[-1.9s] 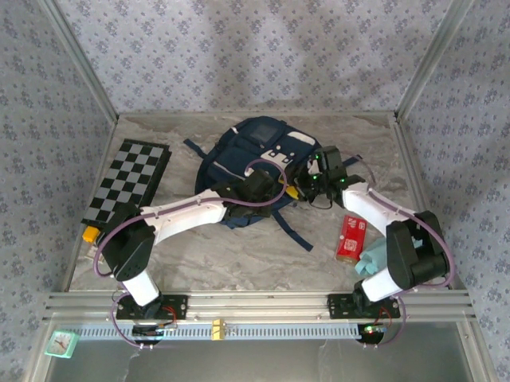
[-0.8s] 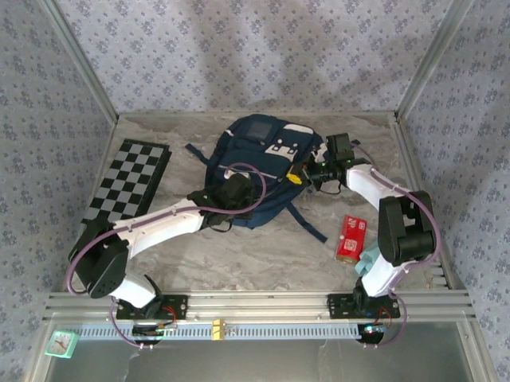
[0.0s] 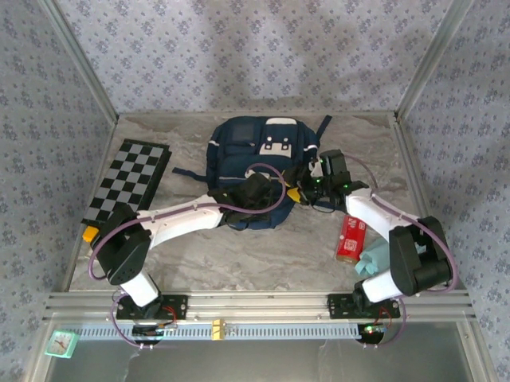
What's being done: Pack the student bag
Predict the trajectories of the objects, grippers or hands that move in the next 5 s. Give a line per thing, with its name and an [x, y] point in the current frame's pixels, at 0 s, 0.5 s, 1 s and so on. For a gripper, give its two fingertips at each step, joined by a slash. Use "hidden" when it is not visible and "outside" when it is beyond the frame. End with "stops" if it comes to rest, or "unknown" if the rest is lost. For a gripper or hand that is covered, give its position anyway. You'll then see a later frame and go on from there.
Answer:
robot's left gripper: [265, 206]/[265, 206] [263, 206]/[263, 206] [262, 207]/[263, 207] [262, 207]/[262, 207] [250, 208]/[250, 208] [246, 207]/[247, 207] [247, 207]/[247, 207] [237, 202]/[238, 202] [218, 183]/[219, 183] [228, 187]/[229, 187] [230, 185]/[230, 185]
robot's right gripper: [281, 180]/[288, 191] [274, 183]/[285, 197] [270, 187]/[282, 201] [278, 190]/[282, 195] [298, 179]/[298, 179] [293, 162]/[300, 172] [270, 174]/[277, 183] [273, 175]/[273, 176] [274, 172]/[274, 173] [284, 164]/[284, 164] [291, 160]/[292, 160]

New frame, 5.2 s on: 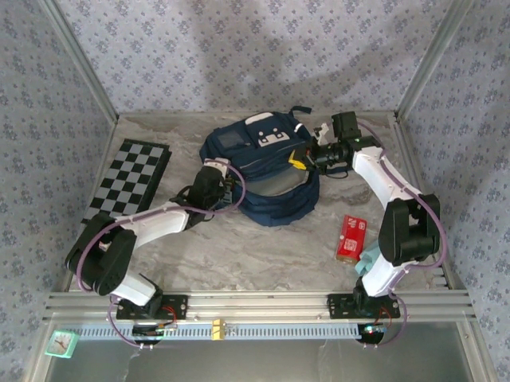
light teal cloth: [382, 255] [382, 255] [382, 255] [382, 256] [381, 257] [377, 252] [372, 220] [345, 202] [340, 202] [334, 201] [315, 195]
red rectangular box: [351, 239] [351, 239] [351, 239] [351, 239] [351, 239] [350, 238] [346, 228] stops
robot's left gripper: [227, 181]/[227, 181] [220, 181]/[223, 182] [209, 194]/[224, 192] [239, 203]/[254, 204] [245, 206]/[260, 207] [247, 203]/[261, 204] [244, 186]/[260, 192] [255, 174]/[270, 186] [264, 178]/[278, 193] [269, 180]/[269, 181] [264, 154]/[264, 155]
robot's right gripper: [292, 160]/[292, 161] [287, 170]/[290, 173] [332, 179]/[355, 197] [384, 227]/[404, 253] [380, 240]/[395, 263] [383, 244]/[386, 249] [381, 219]/[382, 220] [345, 209]/[346, 209] [341, 207]/[342, 208] [338, 207]/[339, 208] [312, 198]/[313, 199]

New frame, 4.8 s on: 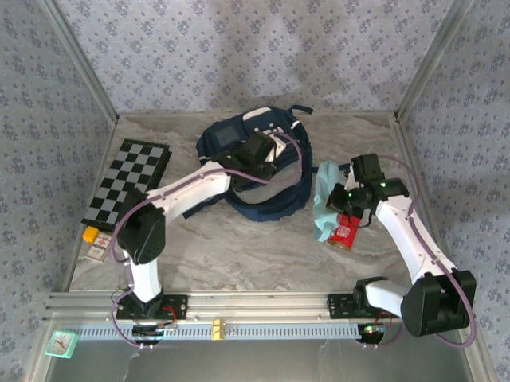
navy blue backpack: [257, 163] [263, 169] stops
light teal cloth: [328, 201] [295, 186] [275, 177] [270, 179] [267, 179] [268, 177] [268, 175] hidden hidden hidden hidden
robot's left gripper: [266, 165]/[267, 165] [266, 155]/[266, 155] [264, 153]/[264, 153] [264, 153]/[265, 154] [261, 151]/[261, 151] [261, 151]/[262, 151] [261, 153]/[262, 153] [264, 168]/[275, 170] [216, 186]/[227, 180] [217, 187]/[224, 181] [226, 182]/[231, 177]
robot's right gripper: [329, 206]/[329, 206] [286, 178]/[286, 178] [277, 170]/[288, 176] [269, 183]/[273, 185] [267, 179]/[277, 180] [262, 192]/[263, 192] [274, 180]/[281, 181] [318, 181]/[327, 185] [284, 201]/[296, 206] [280, 198]/[291, 205] [279, 199]/[291, 206]

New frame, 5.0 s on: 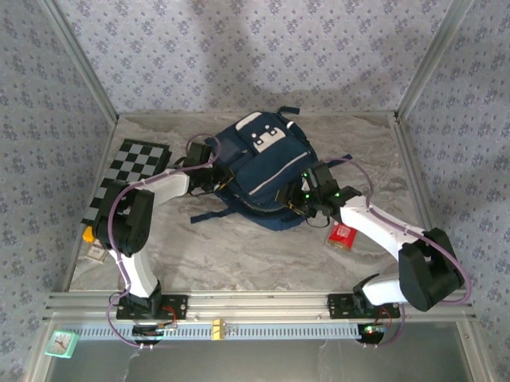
navy blue backpack: [264, 170] [267, 168] [272, 166] [275, 166] stops
robot's left gripper: [226, 182]/[231, 177] [233, 179]/[234, 179] [244, 180]/[245, 179] [248, 183]/[249, 183] [250, 184]/[251, 184] [250, 184]/[251, 184] [251, 183]/[251, 183] [251, 183]/[251, 183] [250, 182]/[250, 182] [241, 177]/[242, 176] [238, 163]/[240, 161]
robot's right gripper: [279, 199]/[291, 205] [289, 193]/[300, 201] [302, 173]/[318, 183] [290, 195]/[313, 198] [266, 208]/[283, 209] [255, 198]/[266, 201] [260, 193]/[270, 199] [263, 197]/[270, 200] [266, 196]/[267, 197] [290, 208]/[290, 208] [282, 204]/[282, 204]

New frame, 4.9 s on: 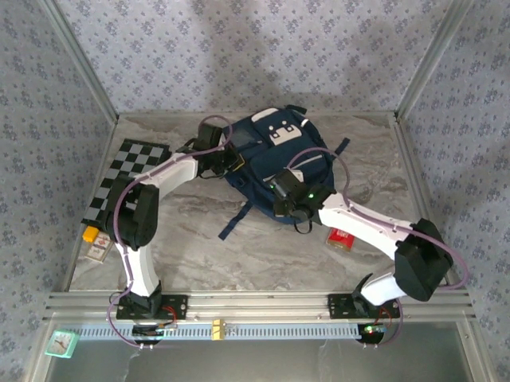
navy blue backpack: [279, 164] [275, 164] [274, 164] [274, 163] [273, 163] [271, 163] [272, 166] [272, 166] [272, 167] [268, 168] [260, 169]
robot's left gripper: [240, 163]/[241, 163] [237, 185]/[244, 176] [260, 200]/[264, 194] [262, 193]/[262, 192] [257, 193]/[258, 192] [256, 192]/[256, 192] [228, 172]/[228, 172] [238, 196]/[245, 186] [252, 194]/[254, 190] [237, 186]/[237, 186] [221, 186]/[222, 185]
robot's right gripper: [285, 204]/[285, 204] [279, 204]/[279, 204] [278, 205]/[279, 205] [280, 204]/[281, 204] [279, 206]/[281, 205] [282, 204]/[283, 204] [264, 196]/[264, 196] [261, 198]/[261, 198] [262, 201]/[262, 201] [273, 203]/[273, 203] [288, 197]/[288, 197]

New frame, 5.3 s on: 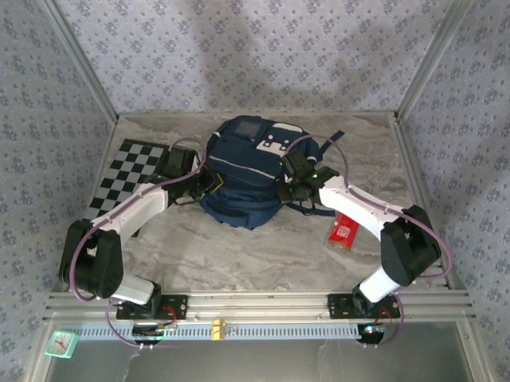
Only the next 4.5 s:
navy blue backpack: [257, 169] [253, 169] [257, 169] [259, 169] [257, 170] [253, 174] [254, 174] [255, 173] [253, 173] [247, 173]
robot's left gripper: [218, 183]/[218, 182] [200, 175]/[206, 170] [224, 199]/[231, 189] [234, 189]/[234, 189] [221, 188]/[221, 187] [210, 192]/[214, 186] [214, 198]/[221, 191] [218, 191]/[225, 184] [211, 201]/[236, 190] [219, 199]/[247, 190]
robot's right gripper: [288, 191]/[289, 191] [269, 198]/[269, 197] [270, 199]/[270, 199] [274, 197]/[275, 197] [288, 185]/[288, 185] [289, 187]/[300, 186] [266, 171]/[281, 173] [261, 173]/[266, 174] [260, 170]/[260, 170] [255, 172]/[256, 172]

